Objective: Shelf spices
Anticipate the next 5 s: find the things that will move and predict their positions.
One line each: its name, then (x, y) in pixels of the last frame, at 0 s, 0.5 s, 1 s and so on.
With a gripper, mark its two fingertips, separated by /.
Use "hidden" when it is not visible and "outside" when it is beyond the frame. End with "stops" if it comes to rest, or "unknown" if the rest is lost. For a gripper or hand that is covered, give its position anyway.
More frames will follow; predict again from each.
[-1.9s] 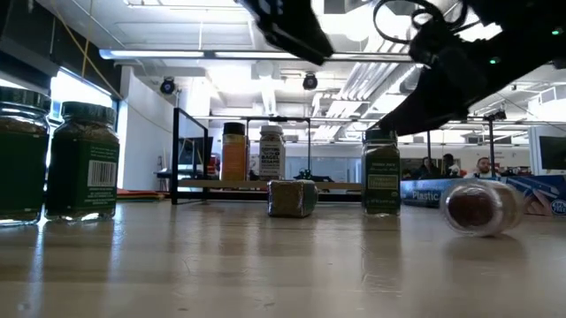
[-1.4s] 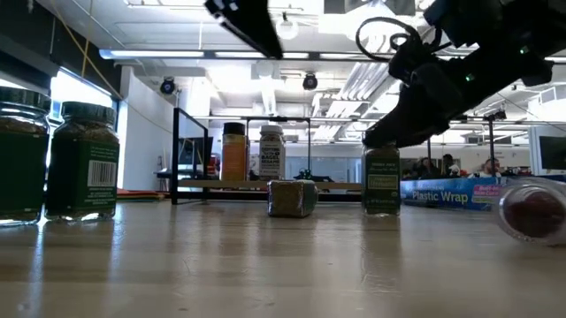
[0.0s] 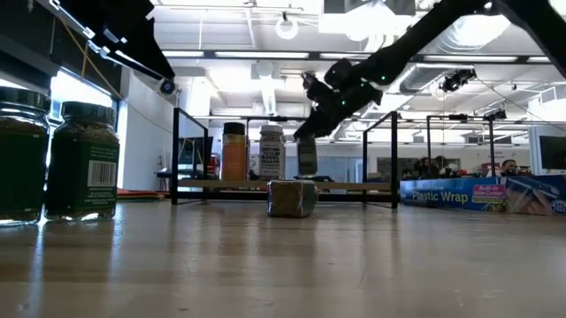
robot's right gripper: (292, 135)/(293, 139) (296, 144)/(298, 147) (298, 146)/(300, 148) (317, 101)/(320, 102) (323, 71)/(326, 73) (323, 72)/(326, 74) (323, 71)/(325, 73) (350, 66)/(349, 70) (505, 37)/(495, 52) outside outside

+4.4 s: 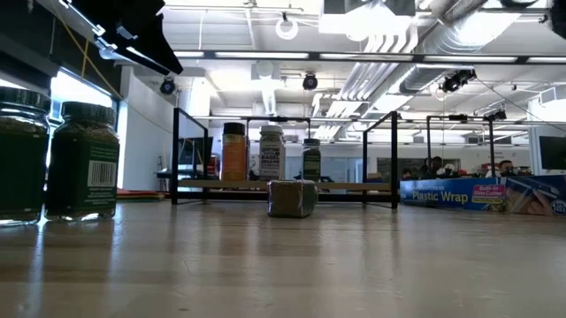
small round glass spice jar: hidden hidden hidden hidden hidden hidden (466, 161) (487, 176) (509, 190) (513, 193) (513, 193)
robot's left gripper: (172, 71)/(183, 71) (172, 71)/(184, 71) (171, 73)/(182, 71) (170, 76)/(181, 74) (169, 73)/(180, 70) (168, 69)/(179, 65) (167, 67)/(178, 62) (167, 65)/(178, 60) (168, 64)/(179, 58) (208, 80)/(216, 70) (251, 167)/(259, 163)
robot's right gripper: outside outside outside outside outside (417, 30)/(406, 62) (447, 159)/(447, 159) (467, 189)/(471, 191) (494, 189)/(493, 191) (397, 88)/(404, 106) (329, 160)/(350, 182)

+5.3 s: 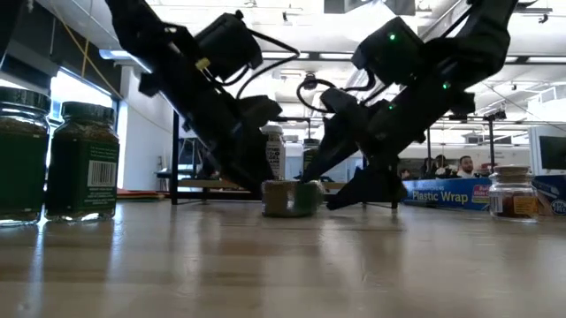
green-label oregano jar: (294, 199) (297, 188) (295, 171) (297, 170) (298, 169) (299, 169) (301, 169) (302, 169) (300, 168) (306, 142) (312, 130)
robot's left gripper: (272, 197)/(277, 195) (287, 176)/(289, 176) (291, 157)/(292, 157) (267, 173)/(267, 174) (253, 138)/(253, 138) (279, 151)/(279, 151) (271, 138)/(271, 137) (272, 136)/(272, 136) (271, 137)/(272, 136) (256, 107)/(256, 106) (227, 47)/(227, 47)
robot's right gripper: (304, 182)/(327, 207) (302, 179)/(315, 200) (305, 172)/(314, 173) (305, 157)/(310, 155) (342, 120)/(335, 121) (334, 145)/(325, 151) (330, 114)/(329, 120) (301, 103)/(304, 113) (287, 123)/(294, 130) (295, 120)/(299, 125) (308, 98)/(309, 100)

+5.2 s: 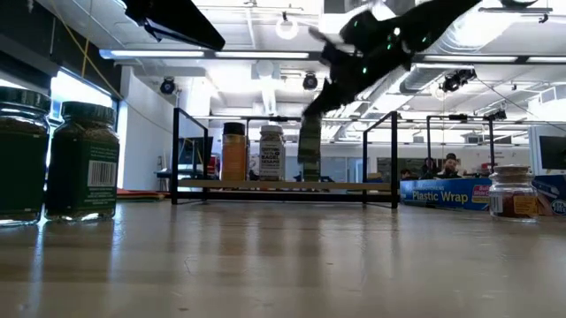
green-label oregano jar: (310, 140) (310, 153) (312, 157) stops
robot's right gripper: (303, 113)/(305, 115) (303, 127)/(305, 127) (303, 139)/(305, 138) (306, 115)/(308, 113) (331, 102)/(328, 107) (302, 150)/(303, 150) (306, 162)/(307, 162) (308, 161)/(310, 160) (306, 155)/(307, 155) (311, 153)/(312, 153) (307, 145)/(308, 145)

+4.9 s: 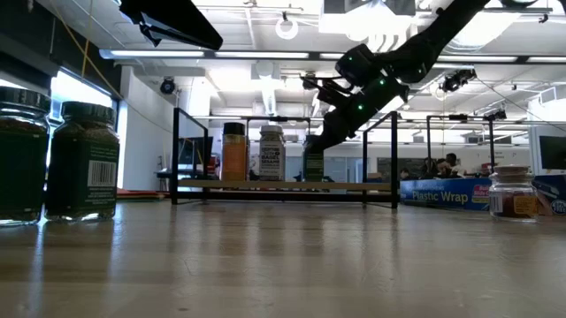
green-label oregano jar: (83, 162) (83, 162) (86, 162) (170, 163) (240, 164) (252, 164) (254, 166) (269, 167) (276, 170) stops
green-label spice jar: (11, 157) (11, 157) (11, 156) (21, 156) (29, 155) stops
robot's left gripper: (223, 44)/(223, 44) (96, 52)/(95, 51) (61, 150)/(60, 149) (171, 124)/(170, 123) (196, 139)/(195, 138) (220, 189)/(220, 188) (233, 184)/(233, 183) (250, 179)/(250, 179) stops
robot's right gripper: (309, 151)/(310, 150) (291, 98)/(291, 98) (241, 47)/(242, 49) (254, 85)/(254, 90) (294, 120)/(287, 128) (277, 171)/(274, 173) (299, 139)/(296, 141) (280, 123)/(280, 128) (310, 140)/(307, 146) (325, 163)/(323, 161) (301, 143)/(301, 143)

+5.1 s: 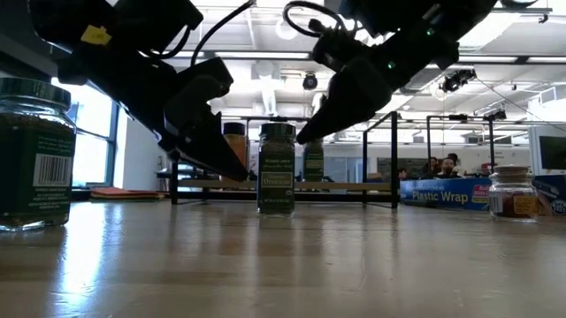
green-label oregano jar: (276, 170) (276, 170) (277, 170) (284, 160) (296, 136) (308, 112) (315, 112) (315, 148) (315, 155) stops
robot's left gripper: (245, 178)/(246, 178) (245, 177)/(246, 177) (255, 166)/(255, 166) (259, 160)/(260, 160) (257, 161)/(258, 161) (233, 157)/(233, 156) (228, 125)/(229, 125) stops
robot's right gripper: (299, 139)/(298, 141) (291, 121)/(290, 127) (270, 133)/(273, 139) (272, 137)/(274, 141) (267, 126)/(271, 133) (282, 86)/(284, 96) (314, 94)/(316, 99) (310, 132)/(312, 134) (309, 135)/(312, 137) (316, 104)/(319, 108) (309, 161)/(309, 161)

